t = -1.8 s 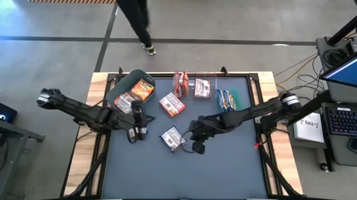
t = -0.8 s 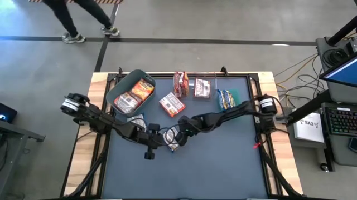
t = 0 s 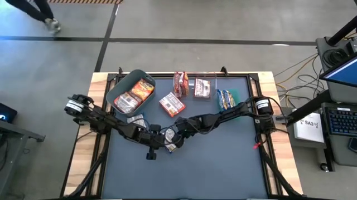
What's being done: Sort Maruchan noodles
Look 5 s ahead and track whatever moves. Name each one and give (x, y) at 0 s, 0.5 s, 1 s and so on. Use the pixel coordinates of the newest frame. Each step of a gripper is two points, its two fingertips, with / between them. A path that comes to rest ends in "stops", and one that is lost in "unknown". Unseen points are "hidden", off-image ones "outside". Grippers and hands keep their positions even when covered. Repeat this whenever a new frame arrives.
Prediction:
robot's left gripper: (163, 146)/(163, 146) (163, 146)/(163, 146) (159, 141)/(159, 141) (159, 141)/(159, 142) (158, 135)/(158, 136) (163, 132)/(163, 133) (167, 137)/(167, 137) (170, 140)/(170, 140) (165, 140)/(165, 140) stops
robot's right gripper: (172, 141)/(176, 136) (173, 139)/(174, 137) (173, 138)/(173, 137) (172, 133)/(173, 132) (173, 132)/(173, 132) (182, 135)/(182, 135) (189, 141)/(190, 140) (182, 135)/(187, 130) (177, 137)/(182, 131) (174, 137)/(177, 133) (173, 136)/(175, 133)

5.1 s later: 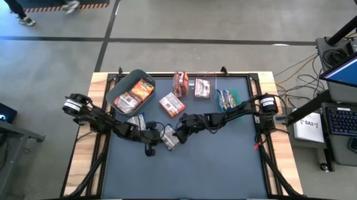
blue and white noodle packet: (170, 137) (170, 137) (170, 137) (170, 137) (172, 136) (172, 136) (174, 134) (188, 126) (210, 114) (232, 102) (234, 103)
robot's left gripper: (164, 140)/(164, 140) (164, 138)/(164, 138) (166, 135)/(166, 135) (165, 138)/(165, 138) (167, 140)/(167, 140) (167, 139)/(167, 139) (167, 137)/(167, 140) (165, 131)/(165, 137) (163, 124)/(164, 130) stops
robot's right gripper: (173, 136)/(174, 134) (172, 138)/(173, 135) (171, 140)/(172, 136) (171, 137)/(174, 134) (172, 135)/(174, 133) (172, 136)/(174, 133) (173, 134)/(174, 132) (183, 126)/(185, 123) (213, 96)/(217, 94) (233, 93)/(237, 91) (233, 98)/(237, 96)

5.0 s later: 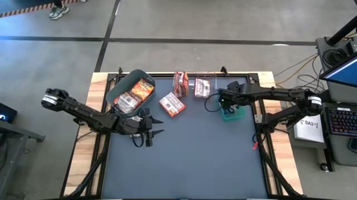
robot's left gripper: (164, 123)/(164, 130) (164, 123)/(164, 129) (164, 123)/(164, 129) (164, 123)/(164, 129) (164, 123)/(165, 129) (164, 123)/(165, 129) (164, 123)/(165, 129) (164, 122)/(165, 128) (167, 120)/(169, 124) (171, 115)/(173, 121) (173, 108)/(175, 114)
robot's right gripper: (233, 98)/(237, 96) (232, 100)/(237, 98) (233, 100)/(236, 98) (231, 100)/(239, 97) (231, 94)/(235, 93) (235, 97)/(235, 97) (236, 95)/(236, 95) (226, 93)/(226, 93) (211, 99)/(211, 99) (208, 104)/(208, 104) (211, 103)/(211, 103)

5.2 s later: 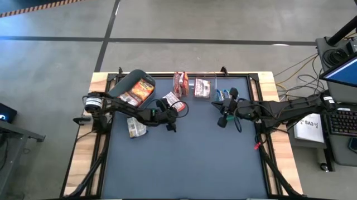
orange and white noodle packet: (173, 103) (174, 106) (173, 110) (171, 120) (175, 129) (175, 129) (175, 128) (176, 128) (177, 130) (179, 133) (179, 133)
robot's left gripper: (173, 108)/(175, 114) (175, 110)/(175, 110) (176, 108)/(176, 108) (169, 109)/(169, 109) (175, 122)/(175, 122) (171, 133)/(170, 141) (171, 130)/(169, 138) (170, 133)/(170, 134) (173, 130)/(173, 130) (171, 126)/(171, 126) (173, 136)/(172, 141)
robot's right gripper: (211, 103)/(211, 103) (211, 103)/(211, 103) (211, 103)/(211, 103) (211, 104)/(211, 103) (211, 103)/(211, 103) (211, 104)/(211, 103) (211, 104)/(211, 103) (211, 103)/(211, 103) (211, 103)/(211, 103) (211, 104)/(211, 104) (208, 111)/(208, 111)

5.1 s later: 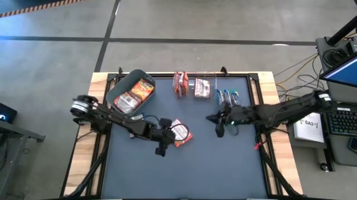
robot's left gripper: (173, 136)/(172, 142) (171, 136)/(169, 146) (170, 131)/(169, 140) (170, 132)/(169, 141) (169, 134)/(169, 138) (170, 136)/(170, 136) (170, 128)/(170, 128) (164, 143)/(164, 143) (170, 151)/(169, 154) (164, 141)/(162, 147) (159, 142)/(159, 145)
robot's right gripper: (206, 117)/(206, 117) (194, 130)/(195, 128) (192, 132)/(193, 131) (185, 136)/(185, 136) (185, 136)/(185, 136) (187, 132)/(187, 132) (192, 126)/(192, 126) (194, 137)/(194, 137) (186, 140)/(186, 140) (178, 147)/(178, 141) (175, 147)/(176, 140)

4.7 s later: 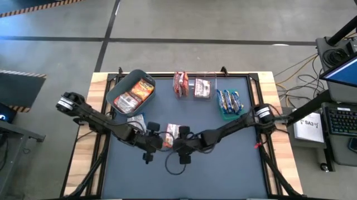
orange and white noodle packet: (174, 137) (176, 134) (177, 135) (178, 138) (178, 141) (179, 140) (179, 139) (171, 130) (149, 107) (128, 85) (126, 84)
robot's left gripper: (162, 141)/(161, 146) (158, 146)/(158, 148) (159, 146)/(159, 148) (162, 143)/(162, 147) (169, 142)/(169, 152) (175, 142)/(176, 150) (176, 143)/(177, 144) (170, 135)/(170, 136) (146, 107)/(147, 107) (128, 90)/(129, 90) (123, 91)/(124, 91)
robot's right gripper: (175, 149)/(175, 141) (176, 144)/(177, 138) (177, 140)/(177, 140) (180, 145)/(180, 145) (182, 143)/(182, 143) (183, 144)/(183, 144) (180, 143)/(180, 141) (183, 129)/(183, 121) (187, 128)/(187, 120) (190, 121)/(191, 113) (191, 112)/(192, 104)

